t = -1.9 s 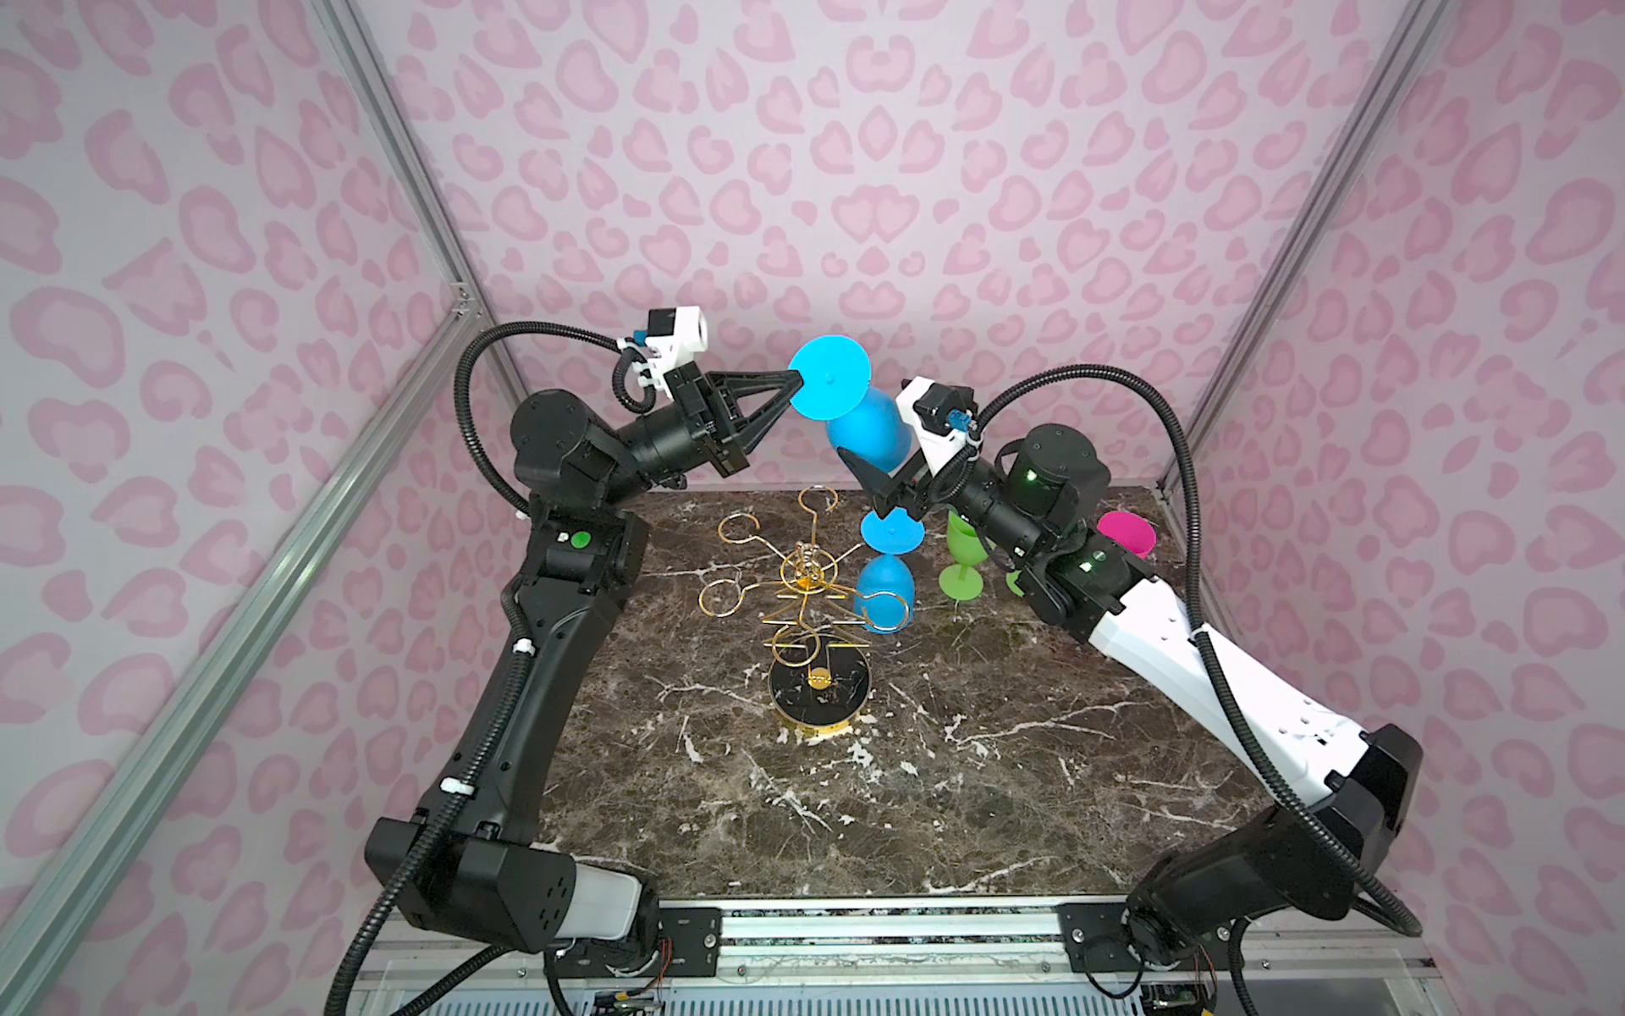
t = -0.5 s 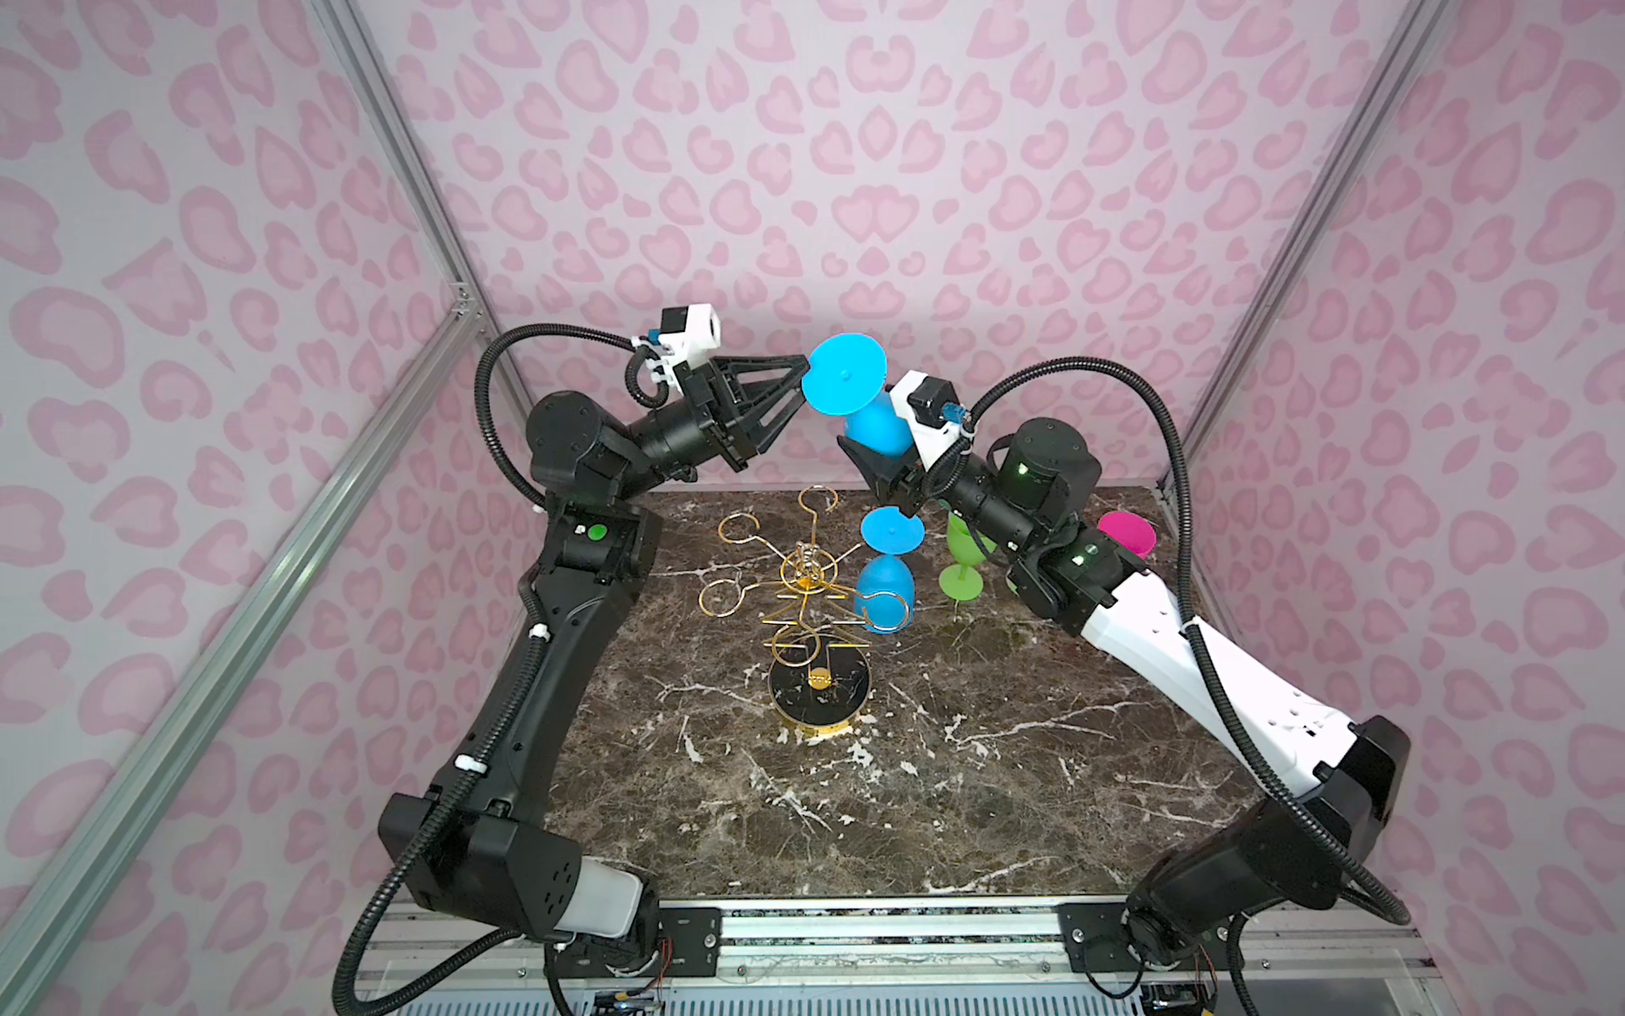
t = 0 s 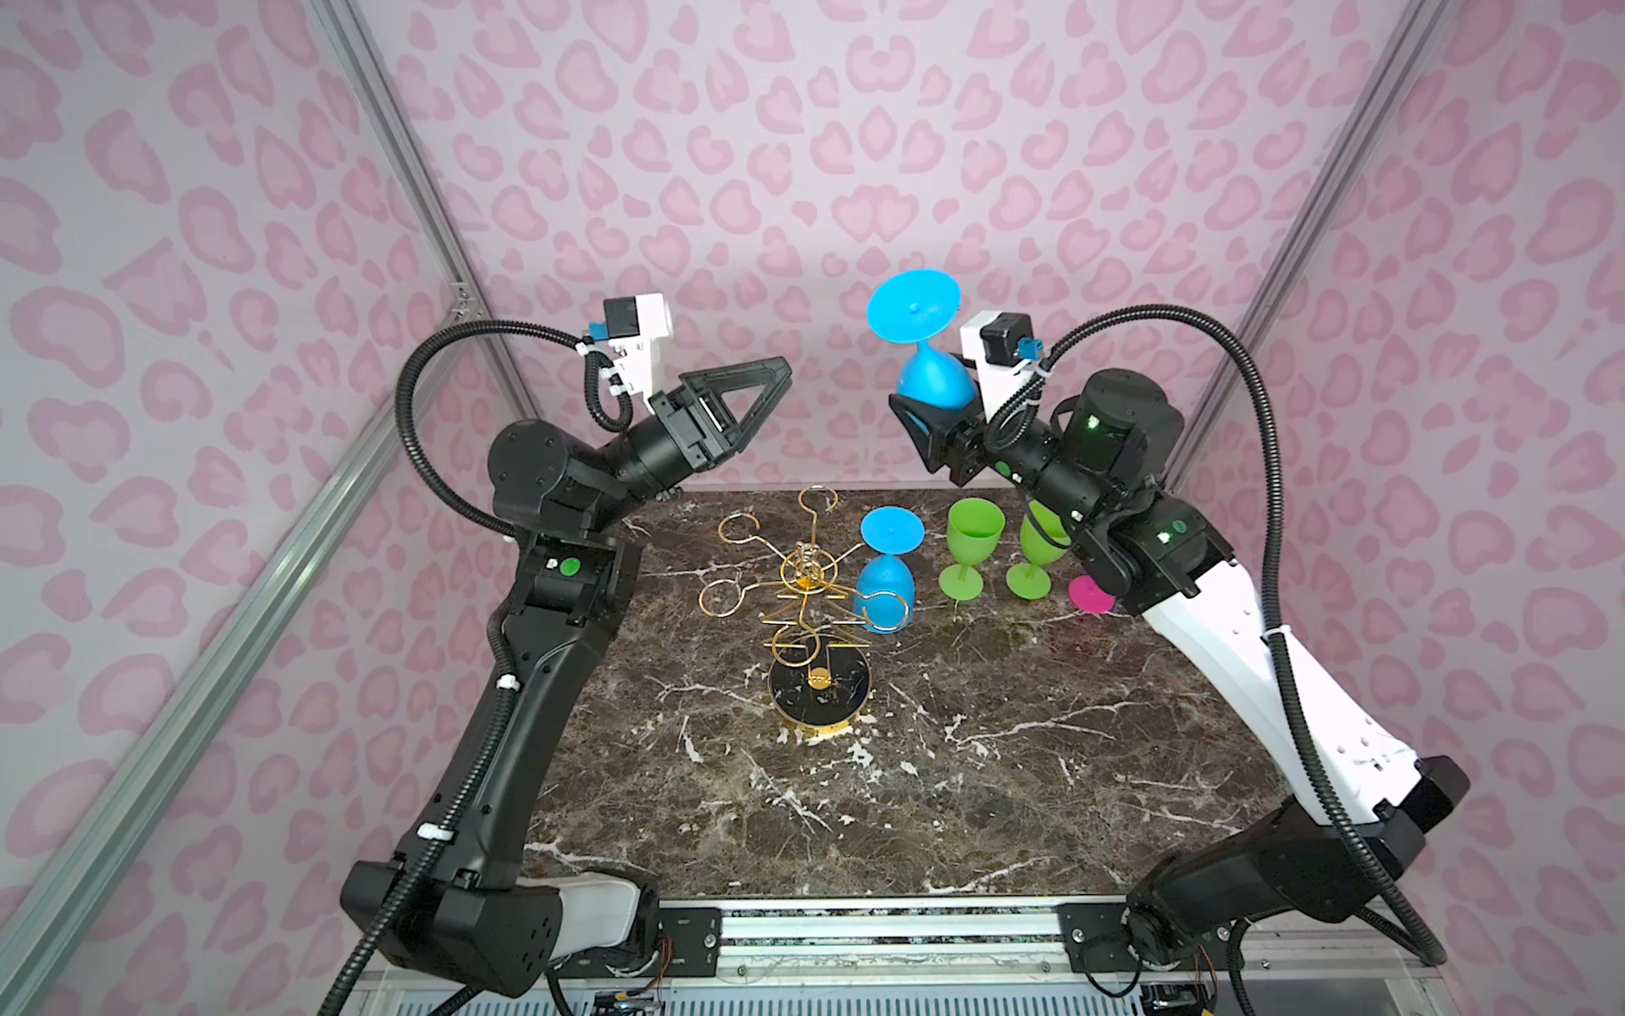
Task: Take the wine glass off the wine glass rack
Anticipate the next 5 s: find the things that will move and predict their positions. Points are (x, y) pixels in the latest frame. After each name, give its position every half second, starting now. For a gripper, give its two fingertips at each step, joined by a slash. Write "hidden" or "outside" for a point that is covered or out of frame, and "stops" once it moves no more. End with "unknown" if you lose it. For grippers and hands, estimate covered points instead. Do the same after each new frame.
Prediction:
blue wine glass: (929, 358) (934, 419) (920, 453) (893, 472) (881, 474) (878, 460) (873, 440) (871, 430) (869, 426) (949, 433) (1084, 447)
robot's left gripper: (787, 376)/(787, 367) (772, 373)/(804, 408) (814, 392)/(834, 434) (829, 395)/(844, 427) (836, 409)/(838, 413) (816, 389)/(818, 392) (789, 384)/(791, 386) (789, 387)/(792, 389) (791, 390)/(793, 392) (776, 379)/(809, 403) (663, 388)/(737, 407)
robot's right gripper: (892, 399)/(940, 363) (909, 453)/(952, 424) (896, 485)/(935, 459) (865, 505)/(901, 478) (853, 510)/(888, 485) (896, 497)/(946, 458) (988, 492)/(1030, 467) (949, 456)/(980, 441) (918, 422)/(931, 415) (939, 415)/(941, 414) (1130, 453)/(1133, 453)

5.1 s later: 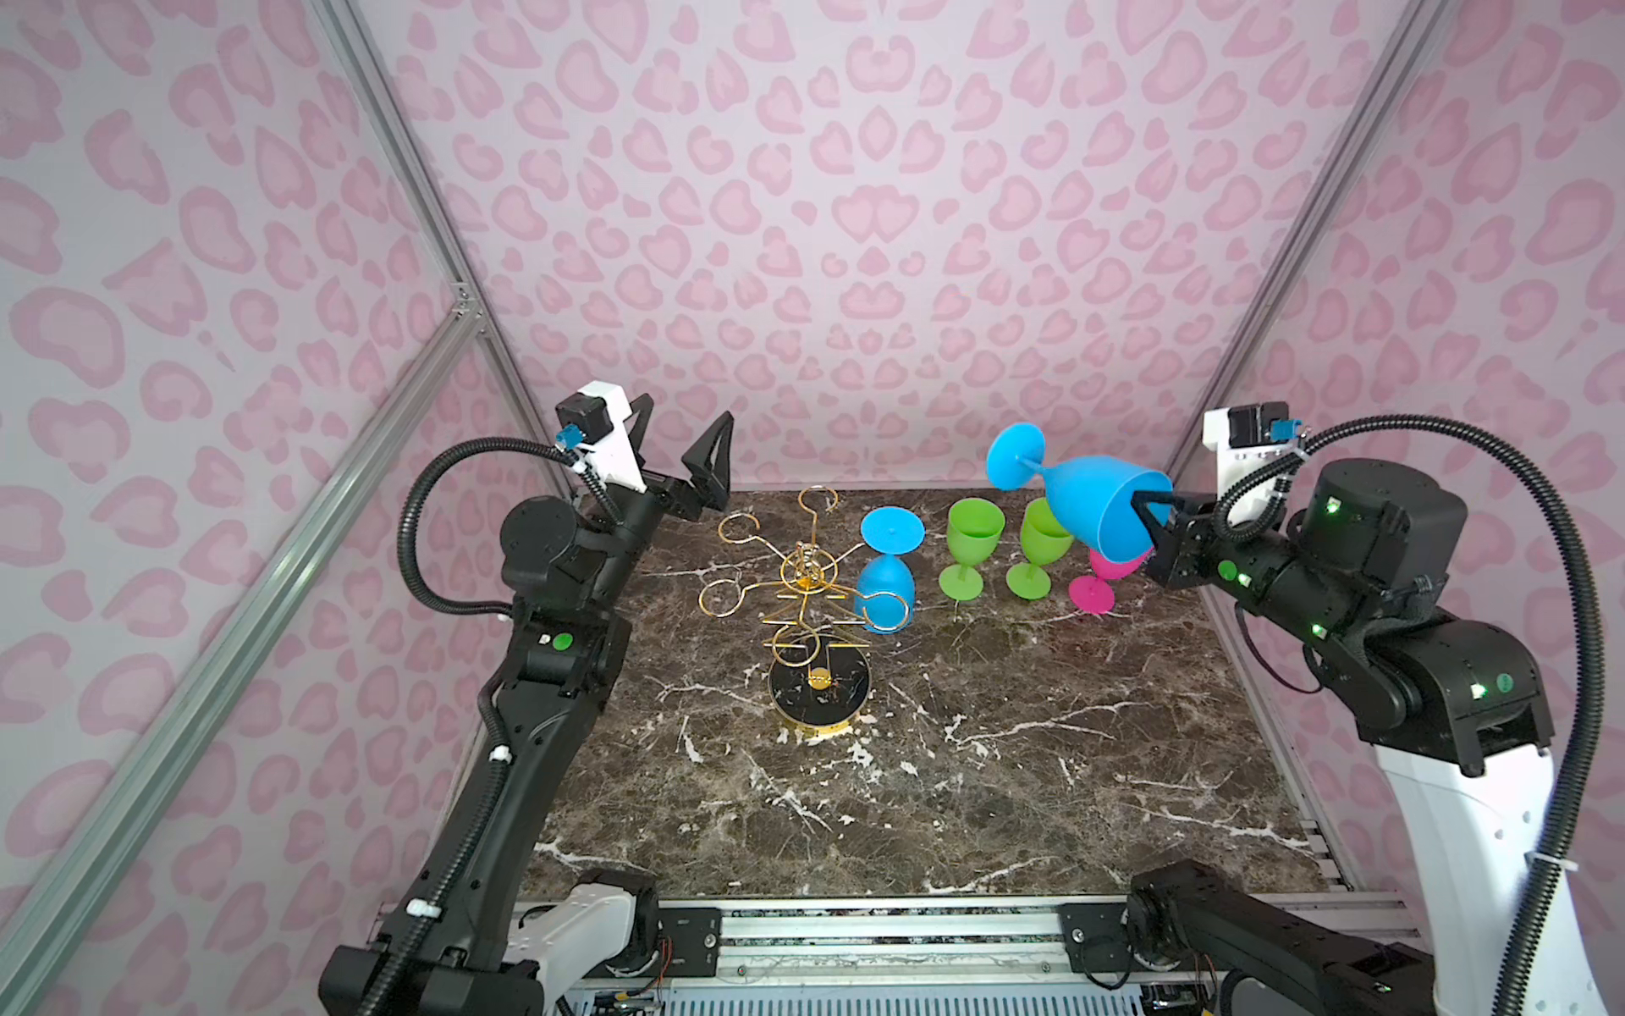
blue wine glass: (1089, 495) (1049, 612) (1011, 609) (989, 598) stops
robot's left gripper: (651, 398)/(728, 416) (602, 476)/(687, 487) (594, 489)/(680, 500) (591, 496)/(678, 507) (589, 498)/(676, 509) (585, 500)/(673, 510) stops
robot's right gripper: (1135, 497)/(1138, 496) (1095, 625)/(1098, 625) (1043, 606)/(1046, 605) (1018, 585)/(1020, 584) (1006, 577)/(1028, 571) (1009, 526)/(1033, 524) (951, 511)/(964, 518) (912, 518)/(926, 525) (909, 517)/(916, 522) stops

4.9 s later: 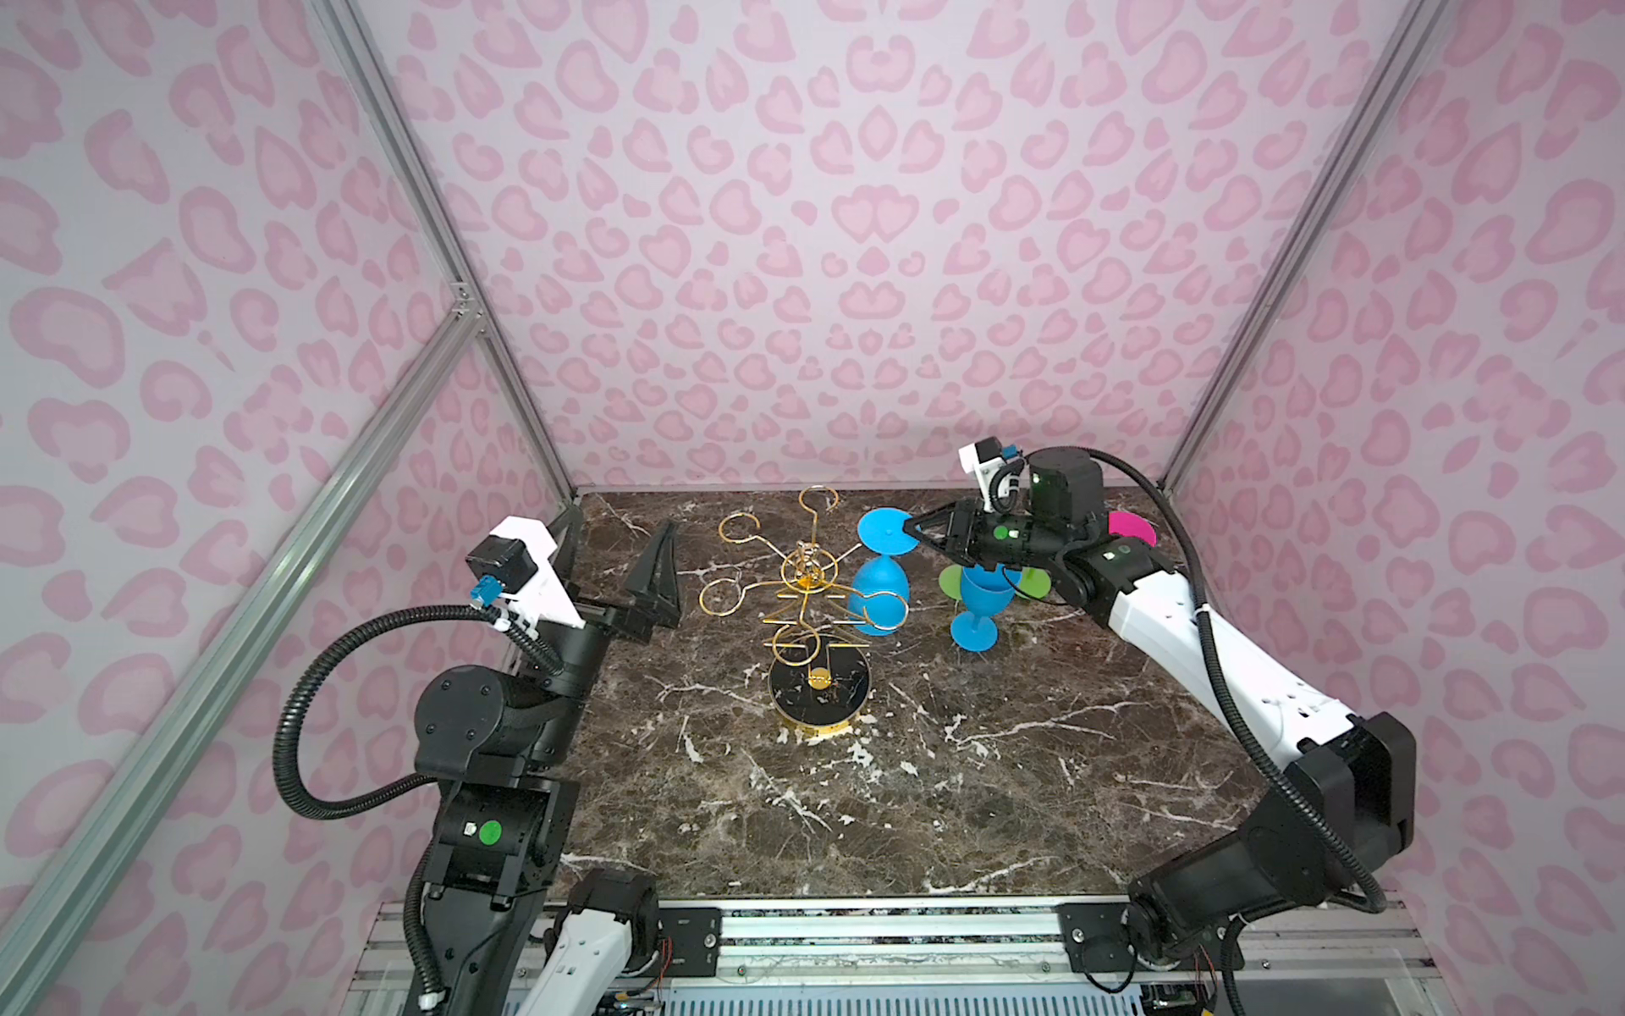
blue wine glass: (881, 574) (895, 554) (893, 546) (885, 549) (880, 553) (874, 562) (884, 570) (933, 541) (962, 492) (932, 457) (896, 462)
robot's left gripper: (581, 507)/(669, 521) (581, 507)/(669, 522) (578, 509)/(667, 524) (576, 511)/(666, 526) (576, 511)/(666, 527) (577, 511)/(665, 526) (584, 509)/(668, 521) (619, 491)/(689, 501) (742, 465)/(769, 475) (829, 468)/(836, 472) (863, 471)/(865, 476)
robot's right gripper: (904, 526)/(909, 529) (908, 513)/(910, 514) (905, 513)/(905, 514) (906, 505)/(906, 506) (897, 513)/(897, 514) (889, 523)/(890, 524) (900, 533)/(900, 534) (946, 531)/(947, 532) (991, 478)/(992, 478) (950, 447)/(951, 446) (907, 460)/(907, 459)

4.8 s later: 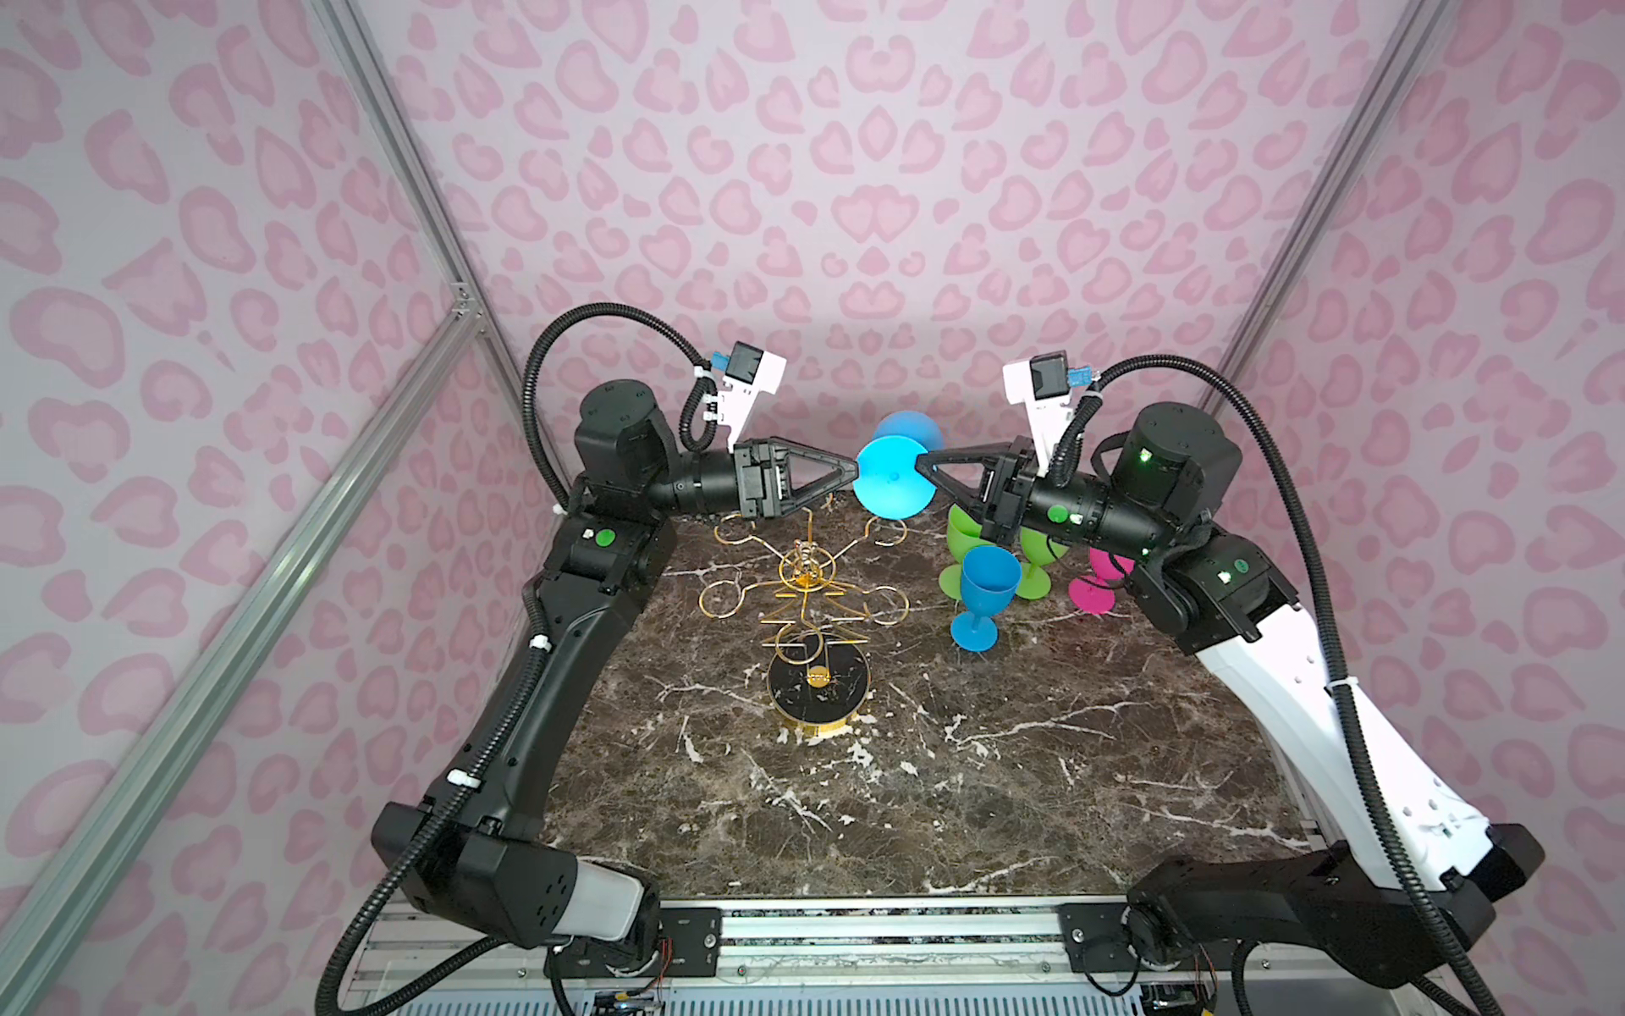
blue wine glass: (899, 465) (893, 458) (887, 451) (884, 442) (884, 428) (884, 414) (906, 405) (934, 396) (984, 430) (942, 492) (911, 504)
robot's left gripper: (853, 467)/(857, 472) (873, 474)/(874, 477) (876, 459)/(876, 459) (874, 439)/(874, 439) (868, 411)/(868, 410) (869, 409)/(869, 408) (869, 408)/(869, 406) (869, 414)/(865, 396) (825, 403)/(855, 439) (841, 402)/(866, 449) (859, 431)/(873, 465)
robot's right gripper: (919, 461)/(920, 460) (899, 454)/(900, 453) (900, 437)/(901, 436) (910, 480)/(944, 446) (908, 518)/(969, 463) (872, 458)/(938, 400) (856, 439)/(911, 389) (899, 431)/(948, 392) (952, 463)/(997, 432) (912, 532)/(949, 501) (883, 552)/(916, 522)

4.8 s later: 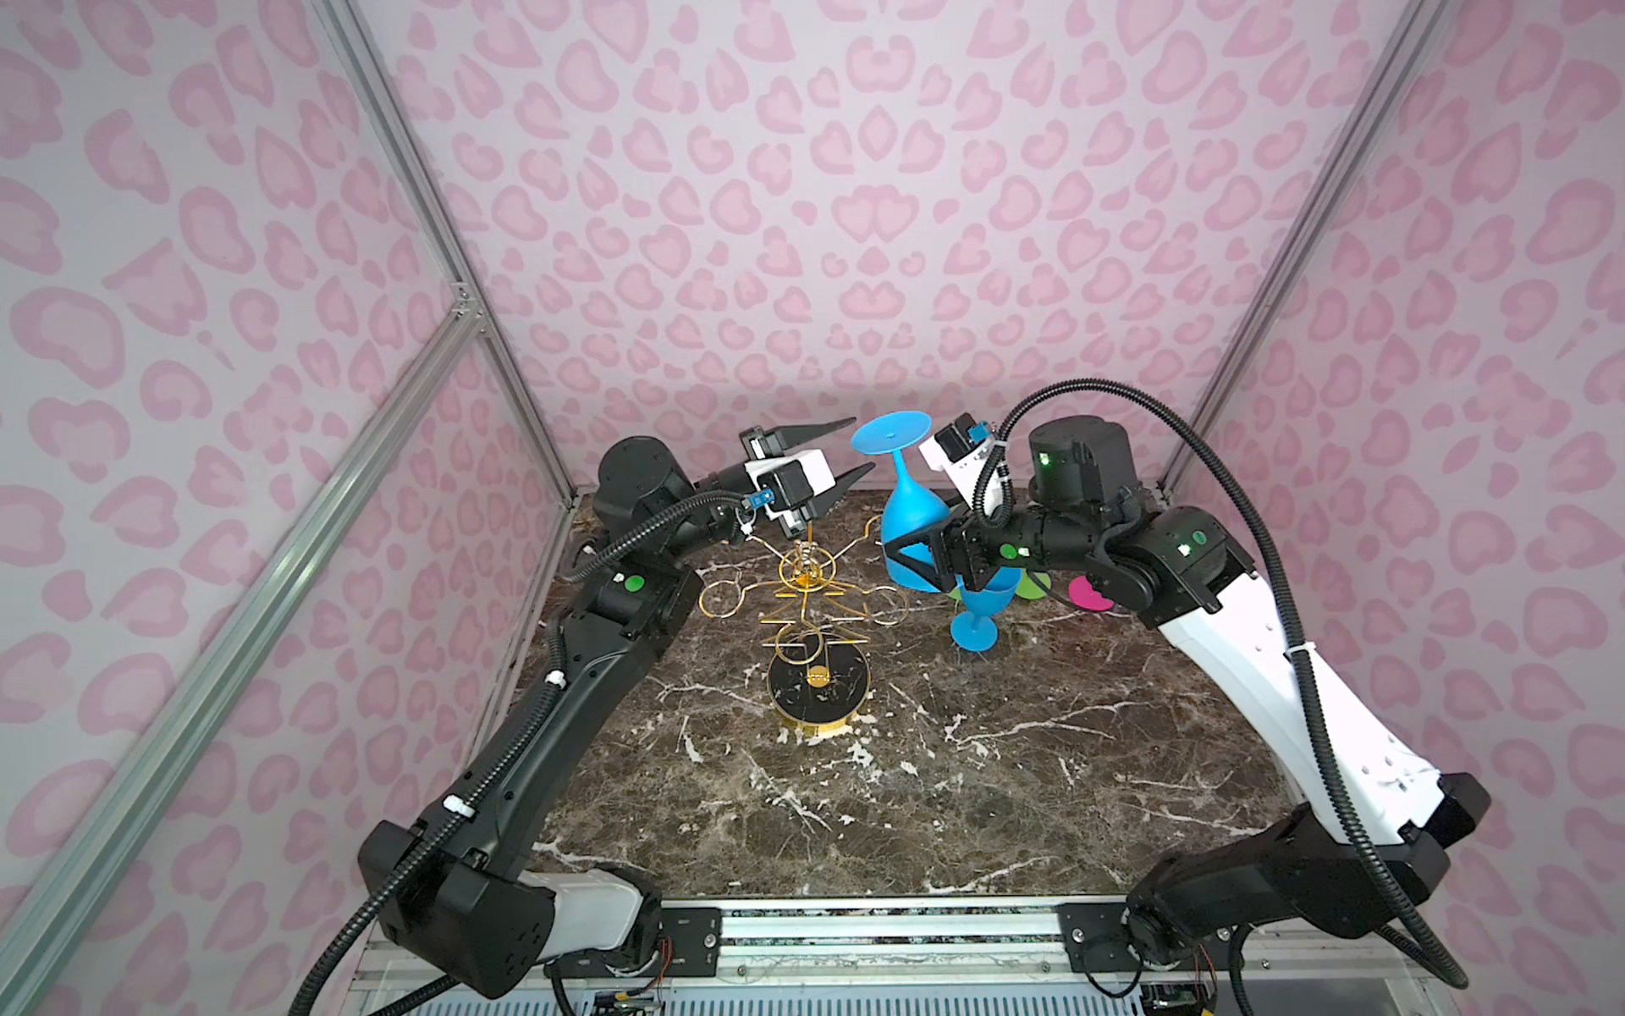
blue wine glass: (911, 511) (911, 495) (911, 480) (916, 468) (950, 473) (983, 479) (1025, 547) (1038, 670) (1008, 673) (990, 664) (985, 660)
robot's left gripper: (855, 421)/(872, 463) (867, 440)/(873, 457) (862, 428)/(864, 432) (827, 414)/(830, 416) (833, 424)/(836, 426) (833, 434)/(841, 442) (736, 417)/(808, 459) (644, 455)/(733, 479) (604, 502)/(695, 512) (588, 525)/(678, 528) (553, 551)/(636, 537)
robot's right gripper: (890, 548)/(924, 517) (878, 555)/(910, 526) (904, 551)/(944, 512) (997, 528)/(1037, 496) (966, 493)/(995, 476) (977, 484)/(979, 483) (1101, 536)/(1104, 535) (1080, 671)/(1083, 671) (1039, 667)/(1042, 666) (1019, 651)/(1027, 648) (1016, 611)/(1050, 602)

